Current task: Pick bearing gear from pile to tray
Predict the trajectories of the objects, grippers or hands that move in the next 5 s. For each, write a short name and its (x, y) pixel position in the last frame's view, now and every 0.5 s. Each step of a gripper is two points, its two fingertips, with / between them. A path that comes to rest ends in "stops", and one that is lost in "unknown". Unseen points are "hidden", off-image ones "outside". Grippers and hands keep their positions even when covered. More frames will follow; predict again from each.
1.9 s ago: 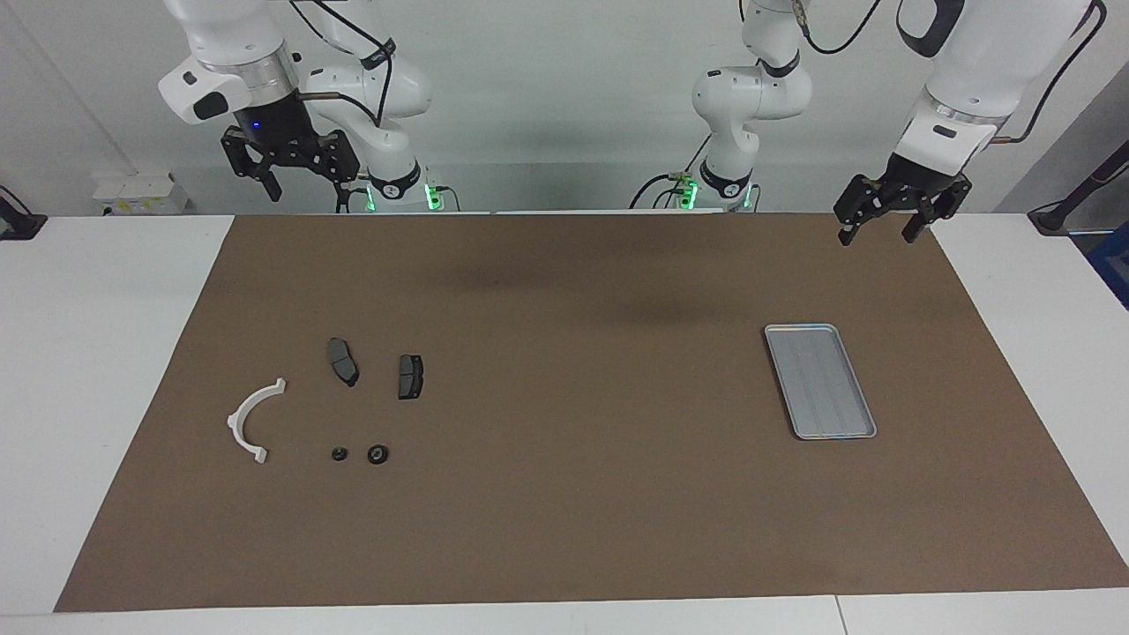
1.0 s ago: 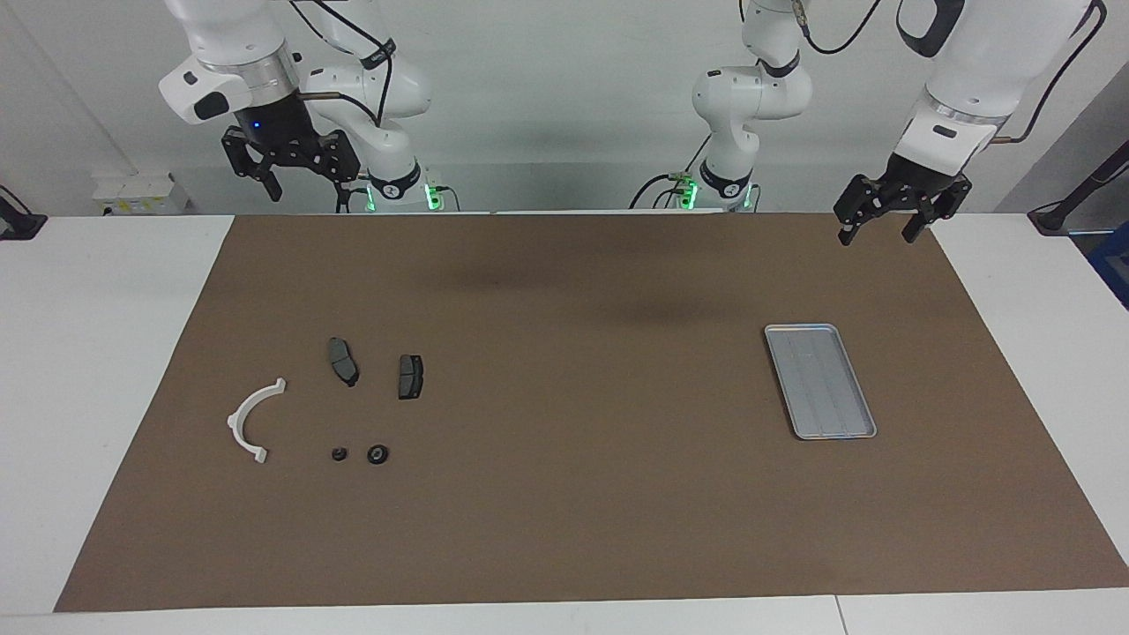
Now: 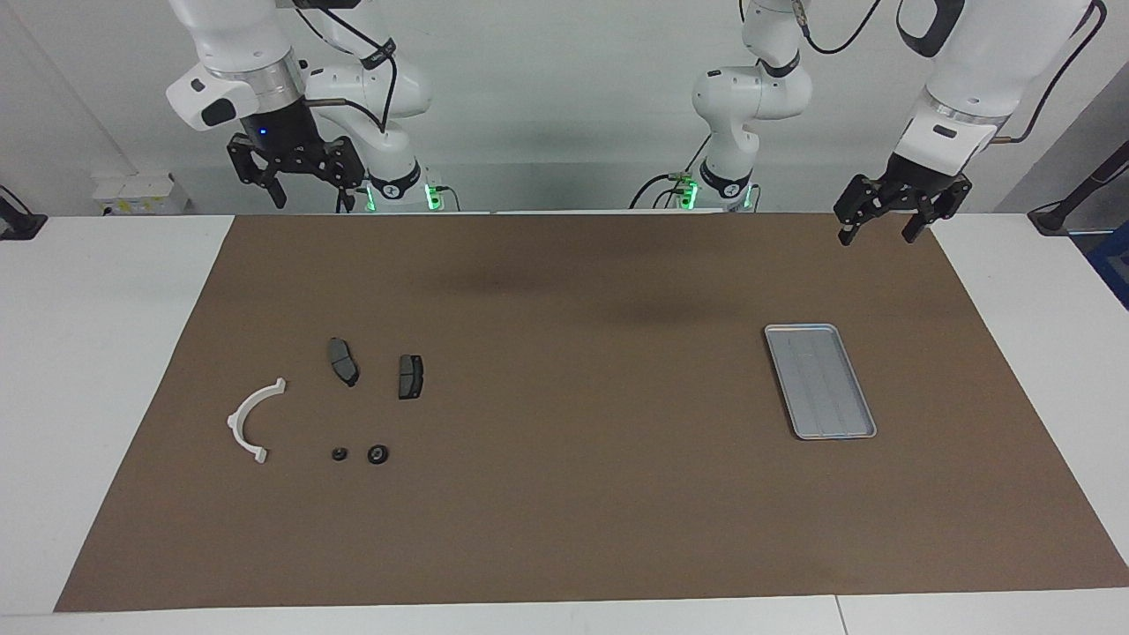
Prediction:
larger black bearing gear: (378, 453) (378, 453) (378, 453) (378, 453) (378, 453) (378, 453) (378, 453) (378, 453) (378, 450) (391, 423) (479, 316)
robot's left gripper: (848, 240)/(908, 236) (848, 240)/(908, 236) (848, 240)/(908, 236) (848, 240)/(908, 236) (849, 240)/(908, 236) (853, 240)/(912, 236) (850, 246)/(907, 241) (851, 248)/(907, 242) (863, 249)/(919, 243) (879, 251)/(934, 244) (886, 255)/(941, 248)
robot's right gripper: (284, 203)/(348, 206) (323, 321)/(380, 323) (355, 392)/(405, 400) (359, 418)/(406, 430) (353, 439)/(400, 452) (354, 445)/(399, 460) (362, 453)/(392, 463) (367, 456)/(385, 463) (367, 455)/(384, 461) (372, 395)/(392, 401) (470, 308)/(490, 314)

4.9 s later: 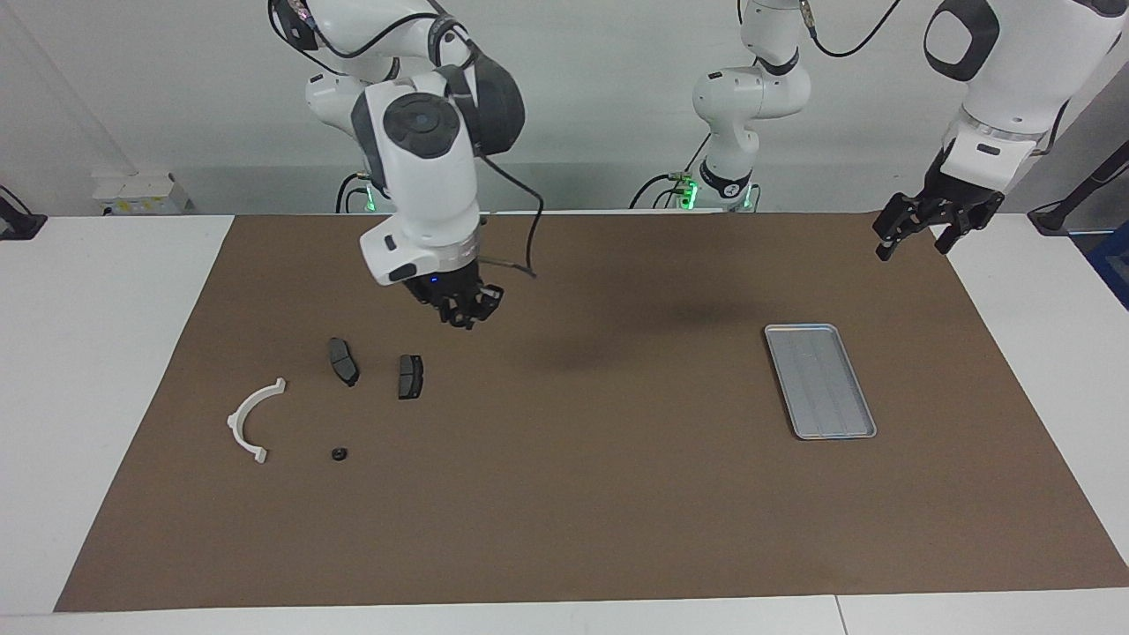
larger black bearing gear: (466, 319) (548, 296) (586, 319) (597, 340) stops
robot's left gripper: (887, 255)/(942, 248) (883, 261)/(937, 254) (876, 271)/(930, 264) (873, 275)/(926, 268) (863, 280)/(916, 273) (832, 282)/(884, 274) (695, 319)/(745, 306) (606, 342)/(650, 328) (587, 339)/(629, 327) (572, 342)/(613, 331) (578, 346)/(616, 335)
robot's right gripper: (447, 319)/(468, 325) (551, 295)/(569, 304) (574, 319)/(589, 327) (589, 341)/(604, 348) (588, 342)/(606, 352) (545, 337)/(586, 362) (381, 369)/(435, 381) (308, 405)/(359, 420) (301, 433)/(348, 449) (309, 440)/(354, 456) (316, 447)/(353, 460)

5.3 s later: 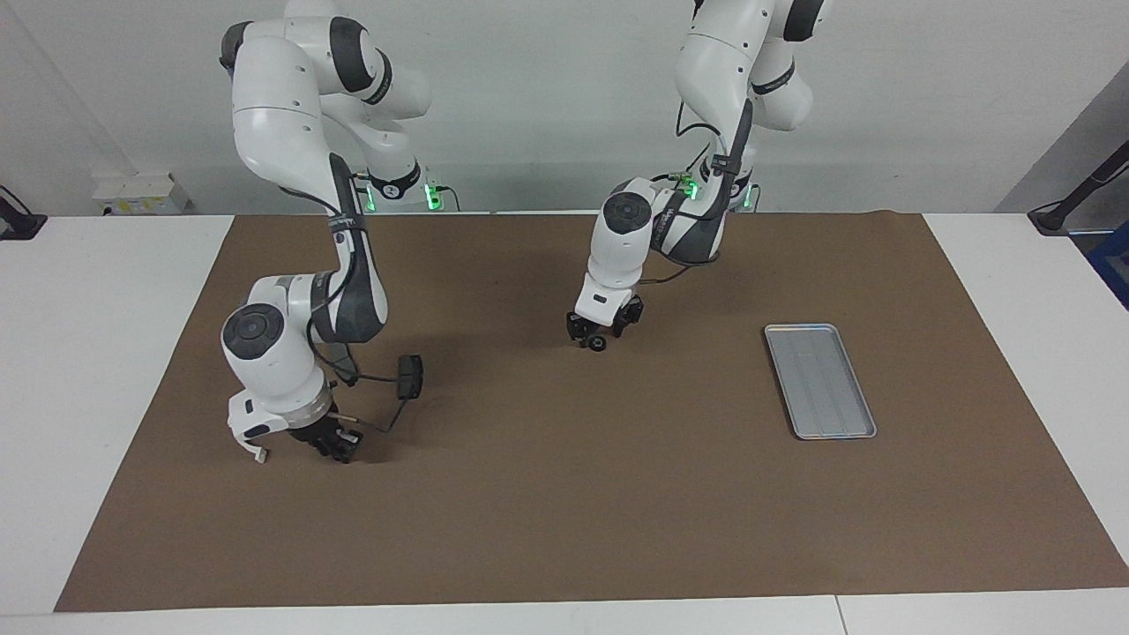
larger black bearing gear: (598, 342) (600, 342) (756, 335) (844, 337) (821, 348) (810, 355) stops
smaller black bearing gear: (339, 453) (339, 453) (346, 423) (422, 379) (539, 340) (589, 358) (598, 367) stops
robot's left gripper: (582, 346)/(614, 337) (599, 346)/(615, 342) (780, 331)/(799, 328) (838, 336)/(857, 336) (813, 348)/(831, 347) (803, 354)/(820, 353) (800, 355)/(817, 355) (798, 357)/(816, 356) (774, 344)/(822, 338) (621, 323)/(668, 312) (589, 364)/(633, 352)
robot's right gripper: (326, 452)/(346, 459) (330, 454)/(342, 458) (325, 431)/(338, 435) (409, 367)/(422, 370) (534, 337)/(545, 342) (580, 355)/(590, 360) (592, 368)/(602, 373) (582, 363)/(608, 377) (532, 379)/(573, 403) (470, 395)/(517, 414) (377, 401)/(431, 409)

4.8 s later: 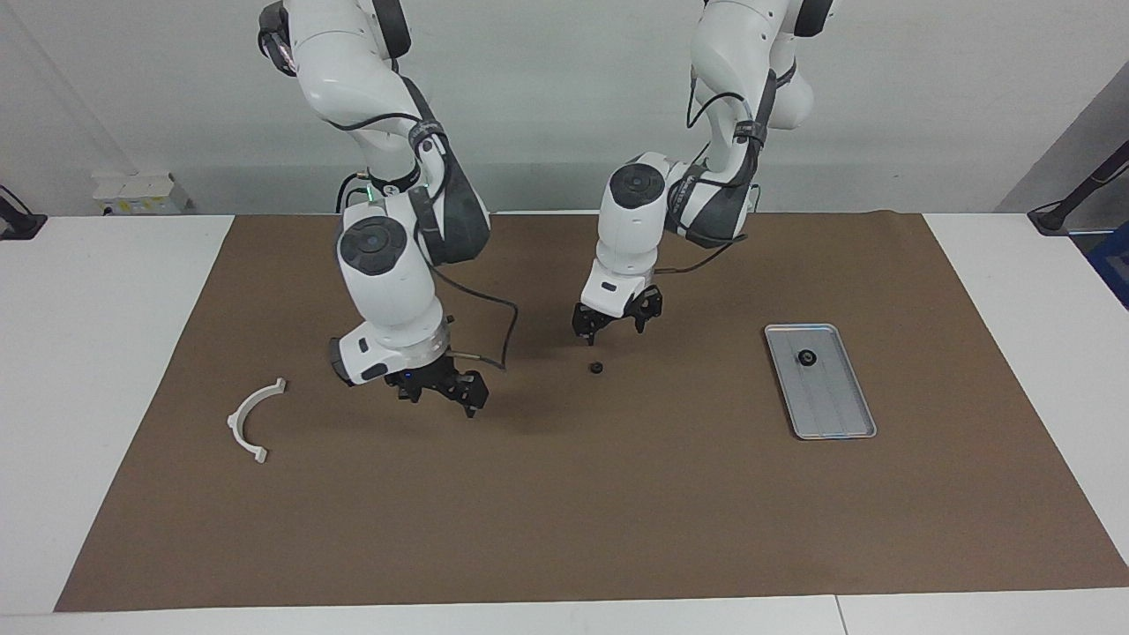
smaller black bearing gear: (596, 367) (596, 367) (596, 367) (596, 367) (598, 367) (716, 368) (814, 381) (834, 391) (829, 396) stops
robot's left gripper: (592, 344)/(637, 332) (586, 373)/(630, 361) (579, 369)/(619, 359) (580, 368)/(613, 359) (597, 371)/(605, 369) (693, 372)/(703, 370) (843, 373)/(853, 372) (827, 388)/(836, 387) (821, 394)/(830, 394) stops
robot's right gripper: (417, 399)/(468, 412) (354, 399)/(410, 405) (320, 373)/(380, 373) (286, 265)/(350, 264) (272, 212)/(339, 209) (281, 202)/(346, 199) (279, 198)/(344, 195) (280, 197)/(345, 195) (275, 206)/(340, 203) stops

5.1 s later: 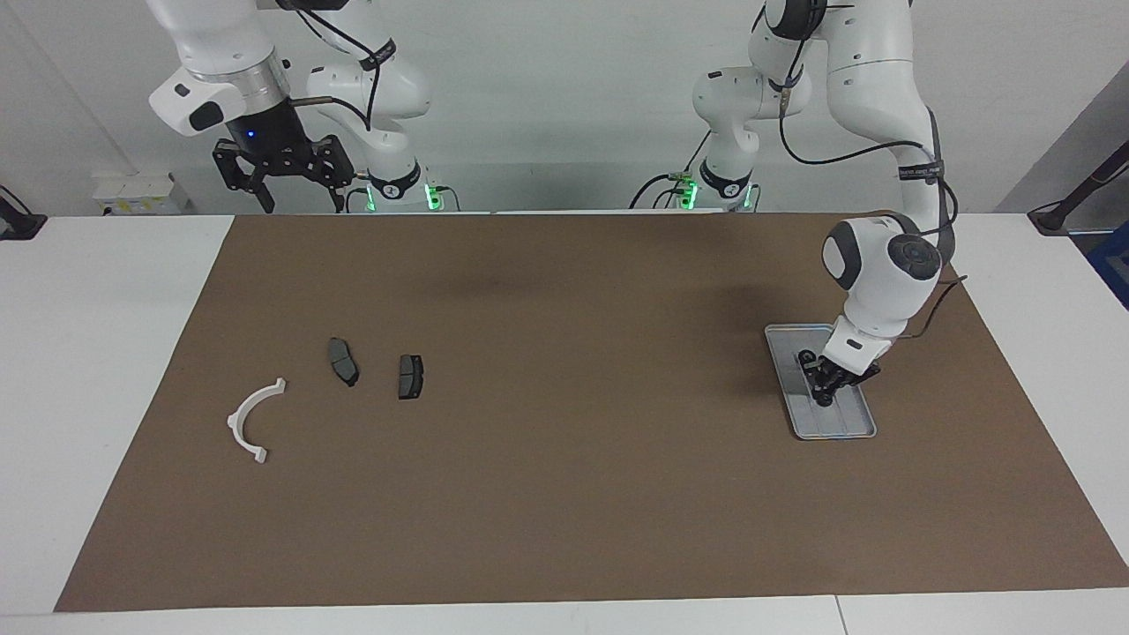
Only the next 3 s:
robot's left gripper: (820, 395)/(829, 395) (813, 394)/(840, 392) (890, 305)/(946, 297) (874, 213)/(931, 206) (858, 259)/(915, 253) (839, 267)/(897, 262) (838, 267)/(896, 263)

